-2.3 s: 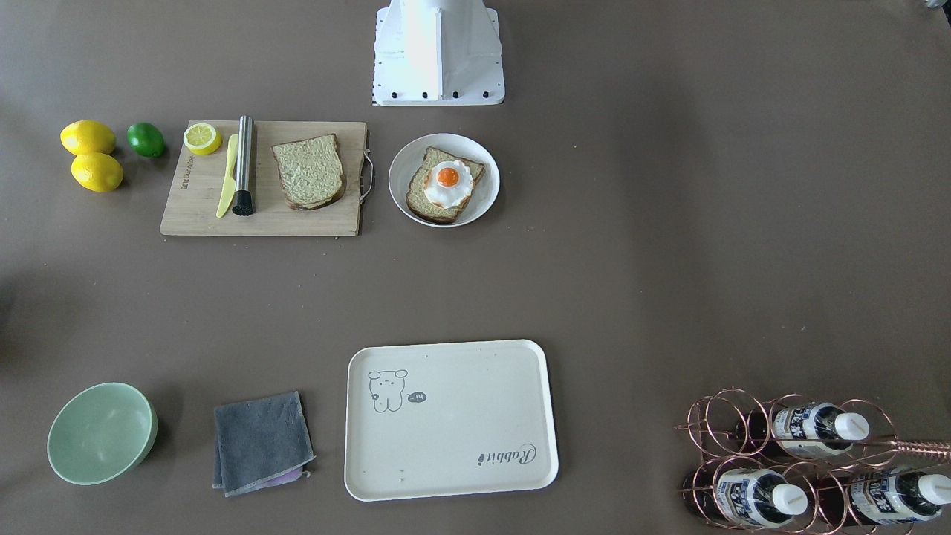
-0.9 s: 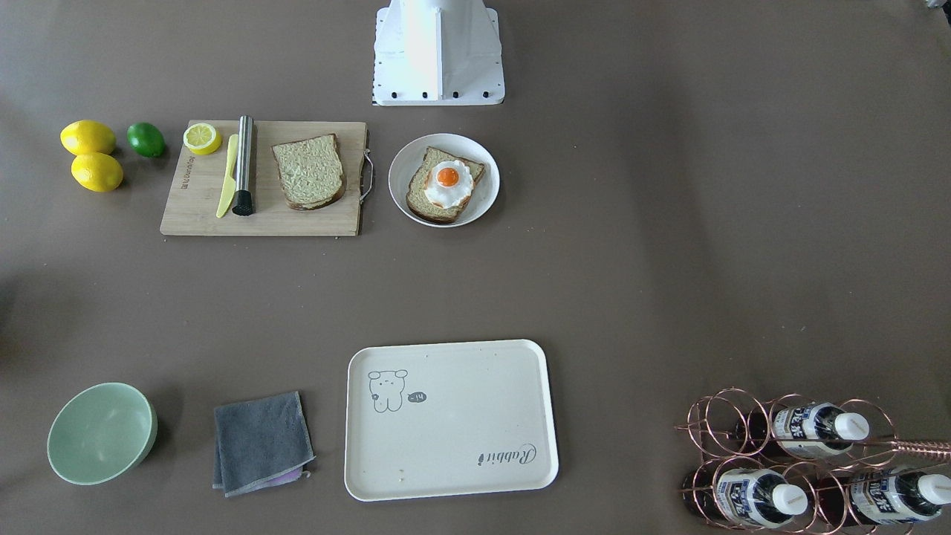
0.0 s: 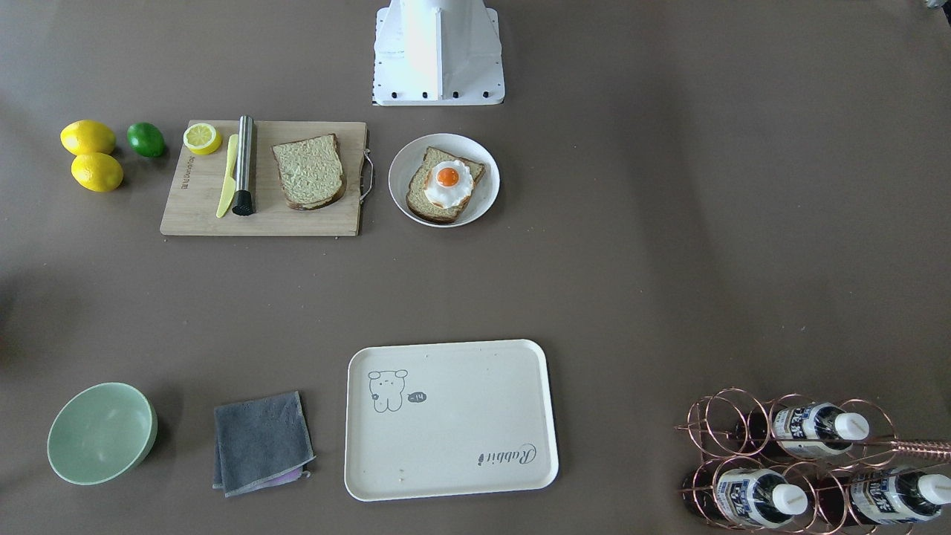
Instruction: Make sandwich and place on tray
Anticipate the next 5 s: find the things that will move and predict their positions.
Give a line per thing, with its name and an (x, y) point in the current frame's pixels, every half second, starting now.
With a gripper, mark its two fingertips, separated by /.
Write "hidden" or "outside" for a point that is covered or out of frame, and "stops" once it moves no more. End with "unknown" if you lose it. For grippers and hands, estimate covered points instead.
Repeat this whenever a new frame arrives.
robot's left gripper: outside outside outside outside outside outside outside/(921, 147) (851, 153)/(817, 132) (784, 152)/(756, 125) (751, 152)/(726, 124) (722, 163)/(697, 136)
robot's right gripper: outside outside outside outside outside outside outside outside (7, 178)/outside (22, 166)/outside (37, 158)/(6, 204)

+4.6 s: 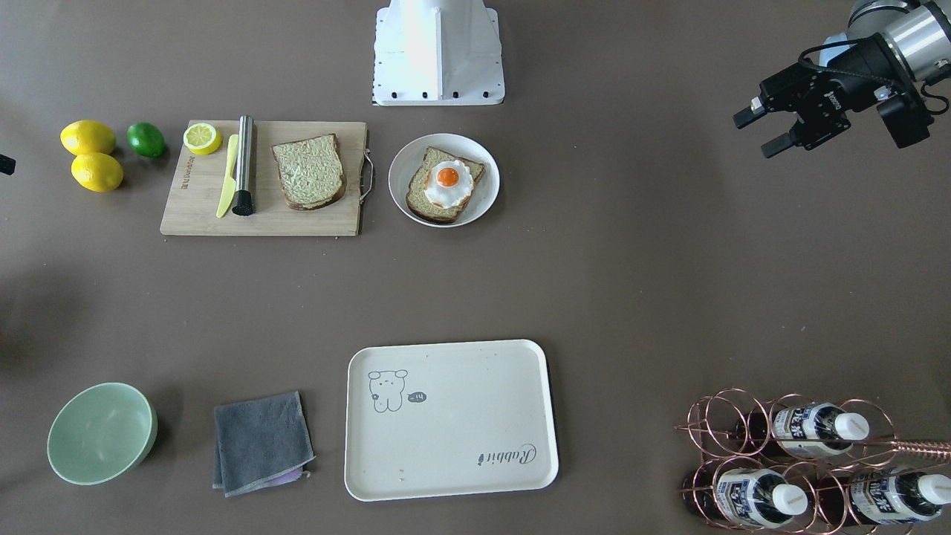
plain bread slice: (309, 171) (309, 171) (309, 171) (309, 171) (309, 171) (309, 171) (309, 171) (309, 171) (312, 172) (317, 175) (333, 163)
robot's left gripper: (747, 153)/(722, 125) (712, 165)/(687, 138) (675, 169)/(650, 144) (661, 171)/(635, 146) stops
robot's right gripper: (25, 162)/outside (42, 161)/(10, 206) (109, 182)/(68, 220) (229, 189)/(190, 217) (286, 185)/(250, 205) (292, 179)/(258, 194) (308, 176)/(276, 188) (308, 176)/(280, 187) (305, 178)/(279, 187) (294, 183)/(290, 184) (294, 169)/(291, 170)

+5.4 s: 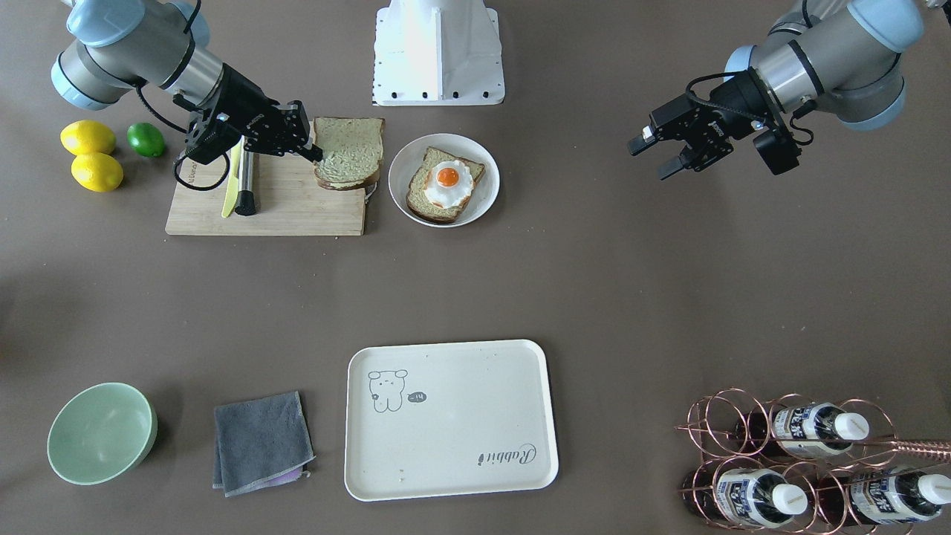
plain bread slice: (348, 152) (384, 153) (421, 155) (449, 158) (449, 164) (448, 169) stops
robot's left gripper: (658, 174)/(632, 151) (656, 175)/(630, 152) (651, 178)/(625, 156) (640, 181)/(613, 159) (639, 181)/(612, 159) (639, 182)/(612, 160) (637, 184)/(611, 162) (601, 183)/(573, 161) (560, 178)/(541, 164) (516, 177)/(499, 168) (511, 185)/(492, 177)
robot's right gripper: (320, 159)/(318, 160) (390, 152)/(389, 153) (423, 156)/(421, 157) (423, 163)/(421, 164) (420, 173)/(419, 173) (425, 174)/(420, 175) (432, 170)/(402, 174) (405, 181)/(368, 186) (369, 197)/(331, 202) (347, 205)/(309, 210) (342, 209)/(304, 214)

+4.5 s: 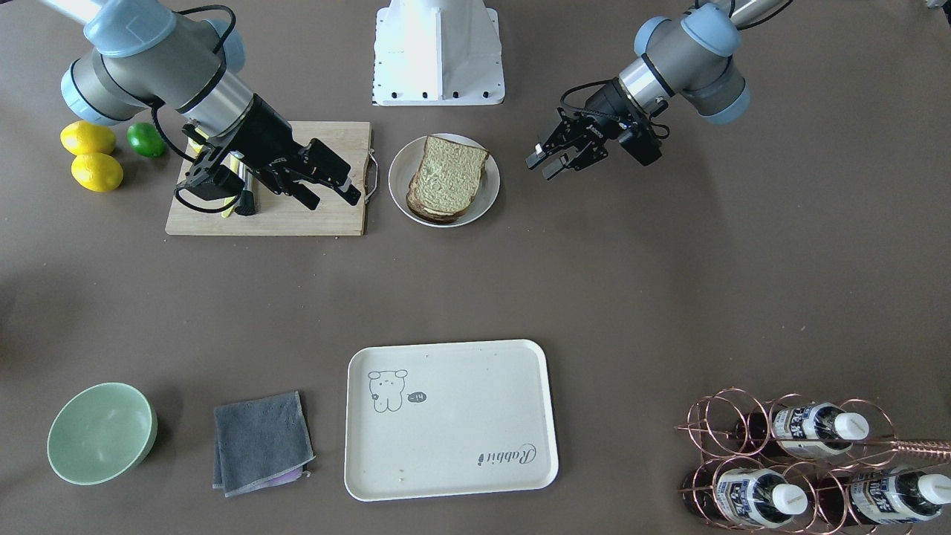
plain bread slice: (447, 175) (447, 175) (447, 175) (447, 175) (447, 175) (447, 175) (448, 176) (453, 177) (458, 178) (462, 201) (467, 234)
round white plate: (443, 180) (443, 180) (443, 180) (443, 180) (443, 180) (443, 180) (443, 180) (446, 180) (448, 180) (452, 203) (456, 236)
bread slice with fried egg: (444, 184) (444, 184) (444, 184) (444, 184) (444, 184) (444, 184) (445, 184) (448, 185) (451, 186) (455, 209) (460, 242)
robot's left gripper: (519, 176)/(502, 167) (510, 184)/(492, 177) (517, 191)/(498, 184) (512, 190)/(493, 184) (510, 192)/(494, 186) (504, 186)/(488, 181) (499, 184)/(493, 182) (497, 183)/(495, 182) (501, 181)/(500, 181) (513, 206)/(512, 206) (518, 243)/(517, 243)
robot's right gripper: (348, 205)/(310, 210) (342, 209)/(304, 214) (345, 209)/(307, 214) (344, 209)/(307, 214) (344, 209)/(306, 215) (340, 211)/(303, 215) (336, 211)/(299, 216) (335, 211)/(298, 216) (335, 210)/(299, 216) (330, 209)/(293, 214) (306, 214)/(268, 220)

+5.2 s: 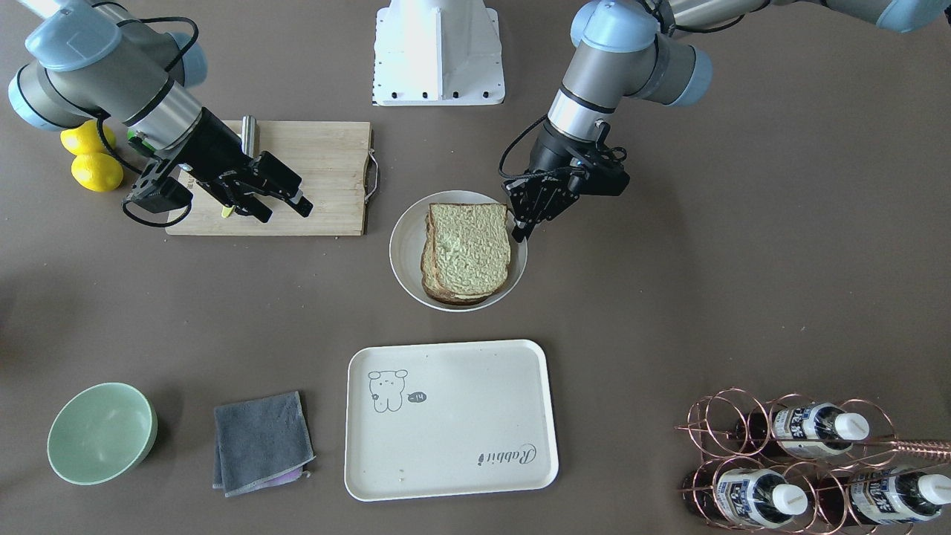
plain bread slice: (470, 250) (468, 319) (467, 389) (465, 400) stops
round white plate: (458, 251) (456, 321) (454, 391) (453, 402) stops
bread slice with fried egg: (462, 257) (460, 327) (458, 396) (457, 408) stops
robot's left gripper: (502, 265)/(501, 265) (496, 326)/(495, 327) (507, 360)/(505, 361) (508, 365)/(507, 366) (509, 362)/(500, 367) (520, 366)/(504, 377) (519, 362)/(501, 373) (556, 290)/(513, 309) (641, 229)/(591, 244) (798, 224)/(732, 240) outside/(942, 215)
robot's right gripper: (293, 215)/(255, 221) (286, 218)/(248, 224) (285, 222)/(247, 227) (284, 225)/(246, 230) (285, 225)/(248, 230) (286, 226)/(248, 231) (286, 226)/(248, 231) (265, 229)/(227, 234) (199, 249)/(155, 254) (52, 272)/outside outside

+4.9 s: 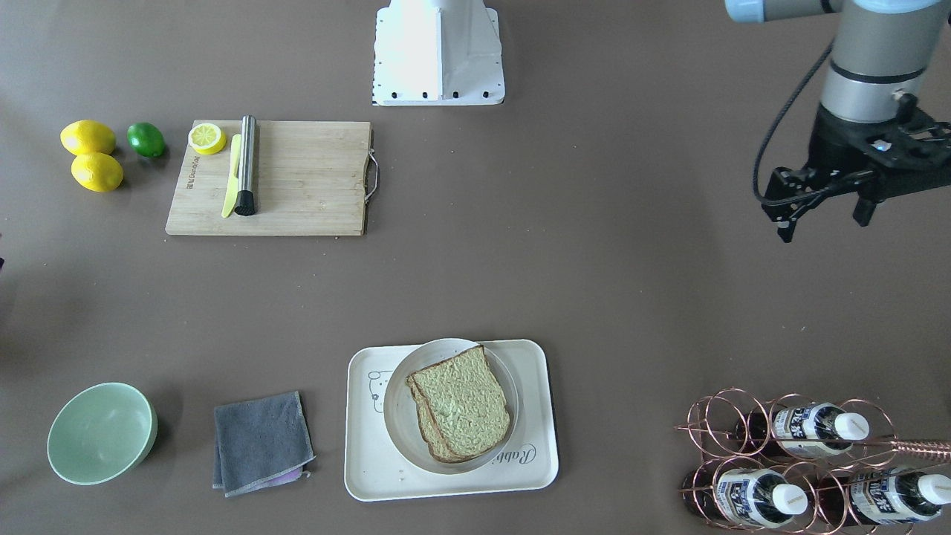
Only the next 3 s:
robot's left gripper: outside/(914, 219) outside outside outside outside stops

